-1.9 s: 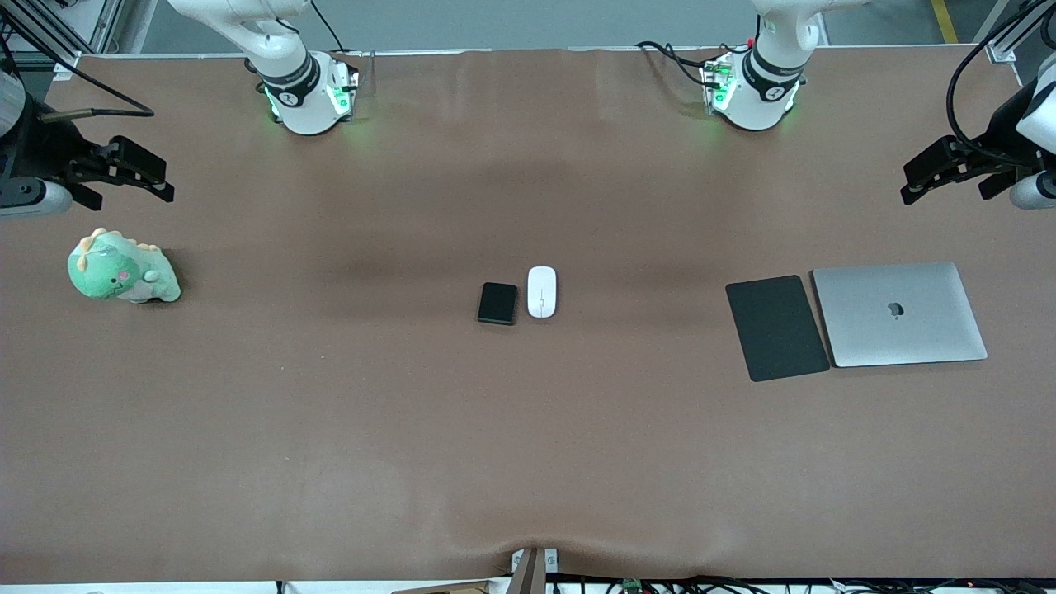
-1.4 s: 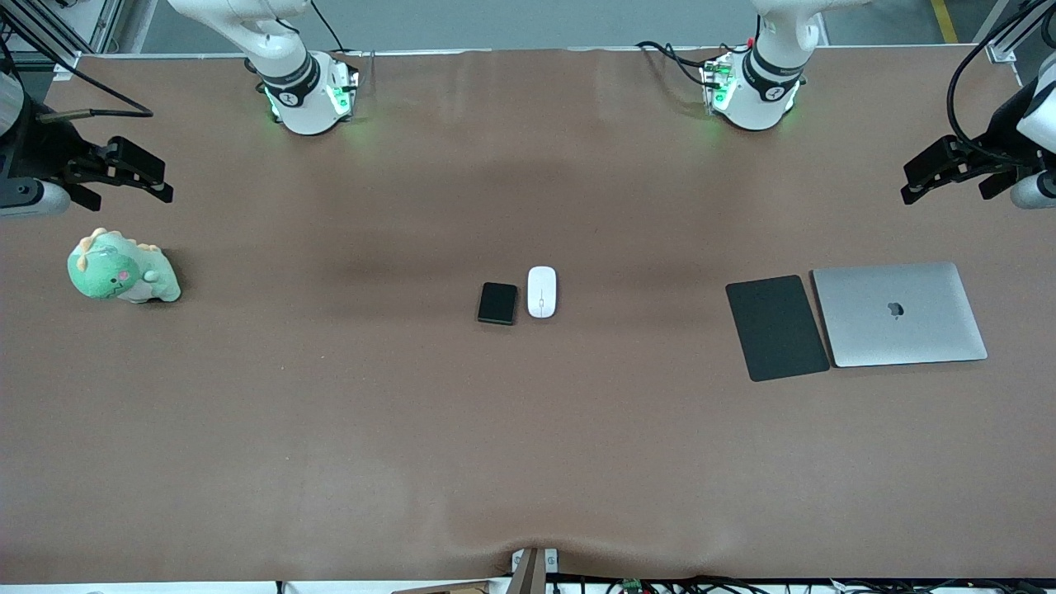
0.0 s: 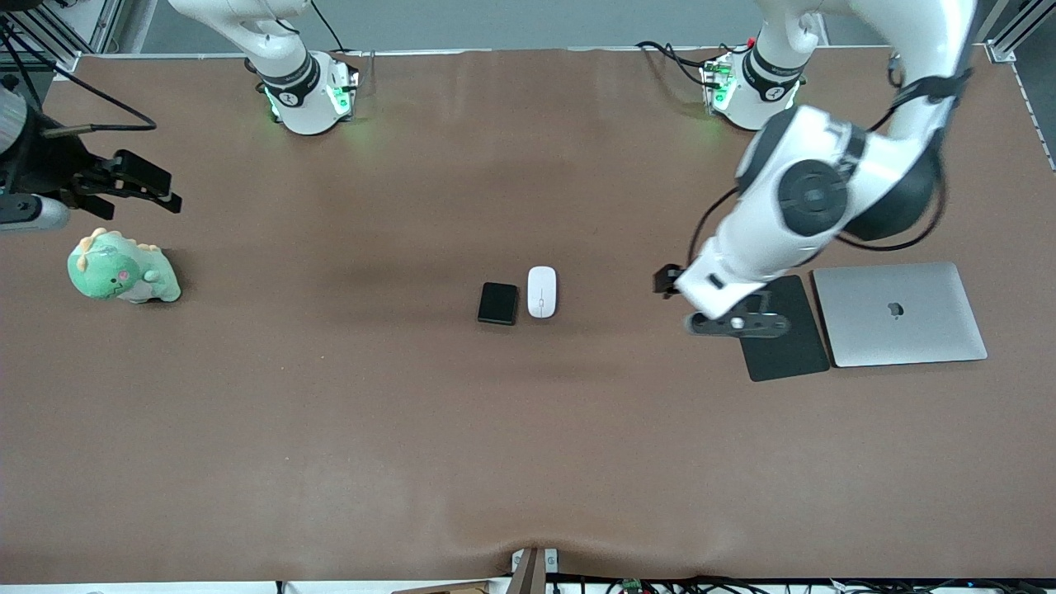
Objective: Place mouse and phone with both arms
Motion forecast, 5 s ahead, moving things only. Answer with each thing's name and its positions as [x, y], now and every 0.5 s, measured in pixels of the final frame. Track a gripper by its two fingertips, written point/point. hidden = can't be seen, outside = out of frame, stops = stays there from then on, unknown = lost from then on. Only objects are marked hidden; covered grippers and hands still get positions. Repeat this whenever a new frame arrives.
white computer mouse: [541, 292] [541, 292] [541, 292] hidden hidden hidden hidden hidden [772, 330] [787, 326] [788, 326]
robot's left gripper: [667, 294]/[721, 295] [582, 294]/[630, 295] [540, 288]/[584, 288] [526, 287]/[567, 286] [527, 290]/[564, 289] [530, 290]/[558, 289] [541, 304]/[569, 301] [626, 336]/[657, 330] [729, 338]/[761, 333] [780, 329]/[812, 323] [778, 329]/[807, 324]
robot's right gripper: [117, 213]/[179, 207] [191, 214]/[253, 209] [224, 220]/[285, 218] [259, 221]/[319, 218] [293, 219]/[351, 218] [340, 234]/[395, 230] [371, 246]/[423, 244] [410, 263]/[458, 267] [464, 281]/[509, 286] [471, 293]/[514, 300] [477, 300]/[518, 308]

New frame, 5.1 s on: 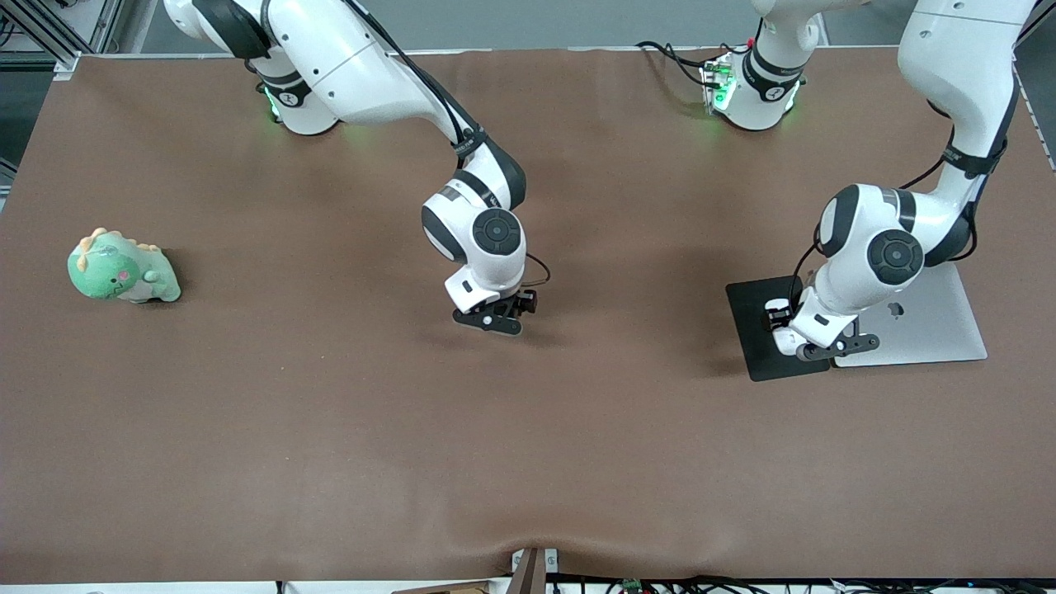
small black phone: hidden hidden hidden hidden [495, 317] [398, 332] [325, 323] [253, 314] [193, 308] [203, 314] [201, 314]
robot's left gripper: [771, 328]/[799, 323] [766, 330]/[793, 326] [770, 329]/[798, 327] [767, 329]/[794, 327] [767, 339]/[809, 336] [806, 331]/[856, 327] [857, 313]/[917, 304] [901, 267]/[969, 254] [916, 237]/[988, 223] [918, 234]/[990, 221] [908, 232]/[982, 221]
robot's right gripper: [477, 303]/[519, 311] [479, 306]/[520, 315] [477, 311]/[517, 320] [481, 317]/[515, 324] [472, 331]/[507, 340] [372, 347]/[411, 358] [240, 335]/[282, 347] [179, 326]/[219, 333] [171, 323]/[207, 327] [181, 329]/[216, 331] [181, 329]/[215, 332]

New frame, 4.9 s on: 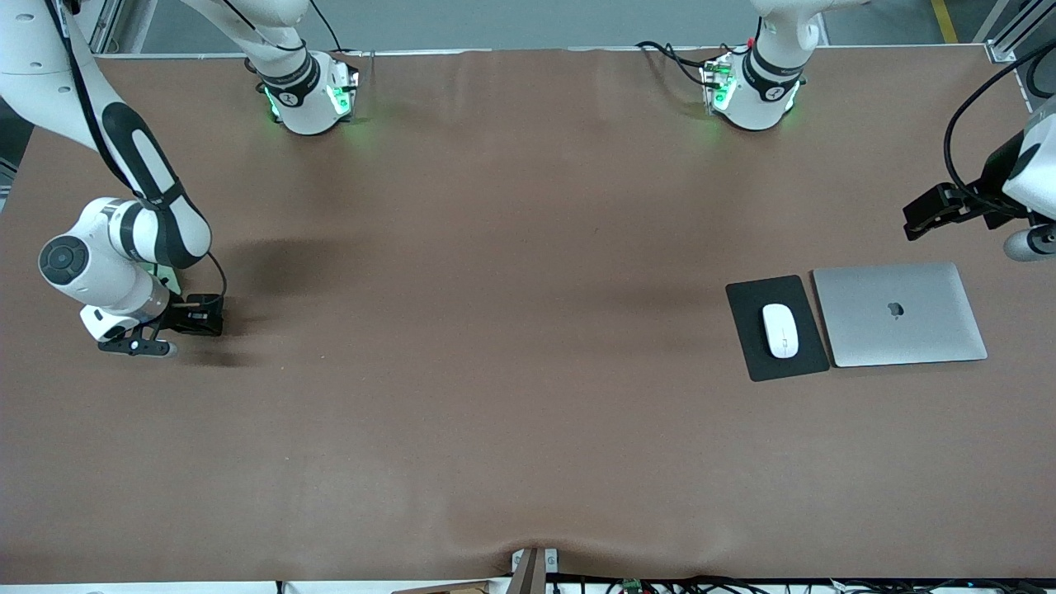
robot's left gripper: [911, 234]/[984, 223] [897, 209]/[969, 199] [890, 199]/[958, 190] [888, 204]/[956, 196] [892, 204]/[960, 195] [895, 204]/[963, 195] stops
robot's right gripper: [181, 329]/[215, 331] [178, 326]/[213, 329] [180, 326]/[221, 329] [190, 322]/[238, 321] [173, 287]/[228, 286] [122, 220]/[186, 217] [85, 195]/[152, 192] [79, 201]/[145, 199] stops

